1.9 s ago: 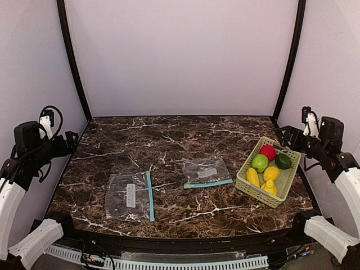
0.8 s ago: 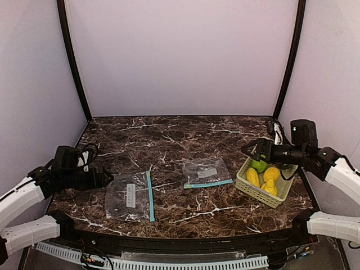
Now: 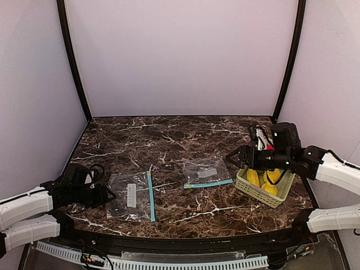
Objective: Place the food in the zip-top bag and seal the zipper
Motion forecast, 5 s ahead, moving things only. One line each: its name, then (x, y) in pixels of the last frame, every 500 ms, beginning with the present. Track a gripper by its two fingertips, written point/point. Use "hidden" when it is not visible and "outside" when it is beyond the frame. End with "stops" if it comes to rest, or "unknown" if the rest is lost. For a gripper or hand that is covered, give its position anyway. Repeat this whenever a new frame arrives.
large clear zip-top bag: (131, 196) (135, 195) (139, 172) (143, 159) (140, 165) (136, 170) (133, 170) (132, 169) (130, 168) (129, 167) (134, 165)
left gripper: (116, 197)/(114, 194) (116, 195)/(115, 194) (118, 171)/(118, 169) (118, 156)/(118, 154) (117, 157)/(117, 154) (115, 157)/(115, 155) (114, 155)/(114, 153) (112, 154)/(112, 152) (111, 153)/(111, 151) (110, 152)/(110, 150) (112, 158)/(112, 155)
right gripper: (226, 159)/(229, 155) (227, 157)/(229, 154) (217, 159)/(218, 156) (201, 156)/(202, 153) (183, 146)/(185, 143) (174, 148)/(176, 145) (165, 153)/(167, 150) (157, 154)/(158, 151) (155, 156)/(156, 153) (154, 154)/(154, 152) (159, 148)/(159, 146)

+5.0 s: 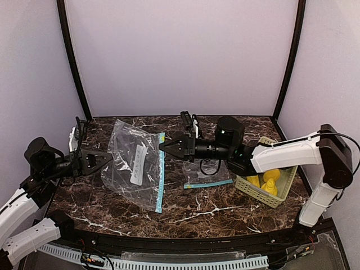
large clear zip-top bag: (134, 165) (170, 168) (189, 180) (180, 197) (176, 201) (175, 199) stops
left gripper: (112, 158)/(112, 156) (121, 144)/(120, 142) (145, 150)/(144, 147) (169, 168)/(169, 162) (176, 172)/(176, 167) (176, 170)/(177, 167) (177, 170)/(177, 168) (176, 170)/(176, 168) (175, 170)/(175, 168) (175, 168)/(175, 166) (174, 167)/(174, 165)
right gripper: (159, 147)/(159, 146) (184, 146)/(184, 144) (194, 160)/(194, 158) (186, 173)/(186, 171) (182, 177)/(182, 175) (181, 178)/(181, 174) (178, 175)/(178, 171) stops

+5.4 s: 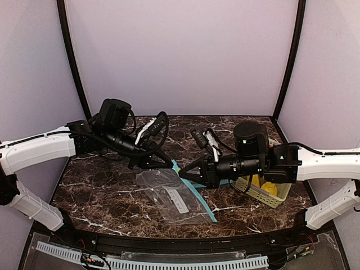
large clear zip-top bag: (174, 196) (170, 191) (166, 187) (161, 184) (157, 180) (154, 177) (150, 171) (144, 166) (140, 162) (145, 164) (156, 178)
left gripper: (173, 166)/(173, 164) (169, 158)/(169, 156) (164, 151)/(164, 149) (160, 146)/(160, 144) (157, 142)/(157, 140) (153, 138)/(153, 136) (149, 132)/(149, 130) (142, 127)/(142, 125) (138, 123)/(138, 121) (141, 127)/(141, 125) (153, 145)/(153, 142)
right gripper: (179, 174)/(179, 172) (178, 173)/(178, 171) (178, 173)/(178, 171) (177, 175)/(177, 172) (176, 176)/(176, 174) (176, 177)/(176, 175) (175, 178)/(175, 176) (175, 179)/(175, 177) (175, 181)/(175, 178) (176, 185)/(176, 182) (184, 178)/(185, 175)

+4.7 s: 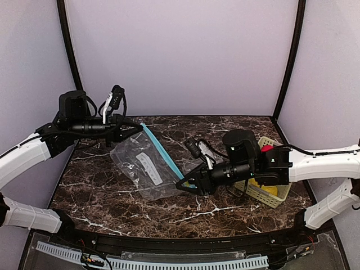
large clear zip-top bag: (147, 165) (161, 184) (163, 187) (162, 189) (162, 189) (162, 188) (162, 187) (161, 189) (172, 179) (192, 172) (192, 174)
left gripper: (143, 129)/(143, 127) (158, 152)/(158, 150) (159, 156)/(159, 154) (159, 157)/(159, 155) (159, 157)/(159, 155) (159, 156)/(159, 154) (159, 156)/(159, 154) (159, 157)/(159, 154) (160, 155)/(159, 142) (160, 154)/(160, 149) (164, 159)/(164, 156)
right gripper: (176, 187)/(177, 184) (188, 174)/(189, 171) (186, 179)/(187, 176) (184, 181)/(184, 178) (183, 181)/(184, 179) (183, 178)/(183, 176) (182, 177)/(182, 175) (180, 178)/(180, 175) (190, 168)/(190, 165) (195, 166)/(195, 164) (186, 170)/(186, 168)

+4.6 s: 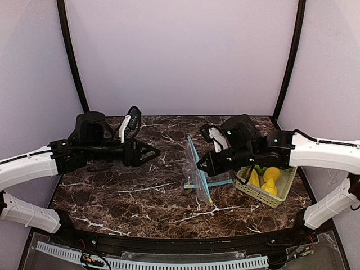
large clear zip-top bag: (197, 170) (190, 176) (186, 180) (187, 180) (186, 177) (174, 169) (177, 167) (179, 166) (173, 164) (169, 166) (165, 159)
left gripper: (160, 154)/(160, 151) (166, 160)/(166, 158) (171, 167)/(171, 165) (174, 174)/(174, 172) (173, 182)/(173, 180) (161, 172)/(161, 170) (168, 174)/(168, 172) (173, 173)/(173, 171) (160, 173)/(160, 171) (156, 169)/(156, 167) (154, 161)/(154, 159)
right gripper: (197, 166)/(197, 164) (182, 172)/(182, 170) (172, 177)/(172, 174) (174, 176)/(174, 174) (180, 172)/(180, 170) (188, 168)/(188, 166) (188, 167)/(188, 164) (183, 171)/(183, 169) (186, 173)/(186, 169) (182, 173)/(183, 168) (171, 163)/(175, 158)

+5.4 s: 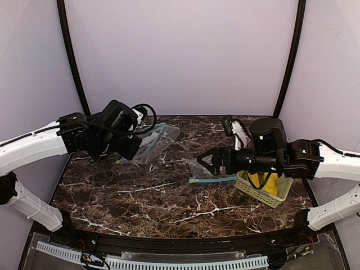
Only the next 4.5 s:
large clear zip-top bag: (150, 144) (153, 167) (157, 167) (161, 164) (161, 164) (161, 164) (162, 164) (164, 164) (174, 164) (182, 173)
yellow pear: (269, 188) (269, 188) (269, 188) (269, 188) (269, 189) (270, 189) (270, 187) (269, 180) (259, 159) (220, 153)
left gripper: (139, 150)/(139, 147) (152, 171)/(153, 170) (153, 171)/(155, 170) (154, 170)/(155, 168) (154, 169)/(155, 168) (154, 169)/(155, 168) (154, 169)/(155, 168) (155, 169)/(157, 167) (165, 167)/(165, 165) (176, 175)/(177, 173)
right gripper: (197, 160)/(200, 155) (246, 165)/(249, 157) (255, 175)/(262, 171) (263, 183)/(274, 184) (264, 186)/(276, 189) (264, 185)/(274, 188) (265, 183)/(273, 185) (265, 175)/(273, 176) (261, 156)/(265, 149) (224, 150)/(229, 144)

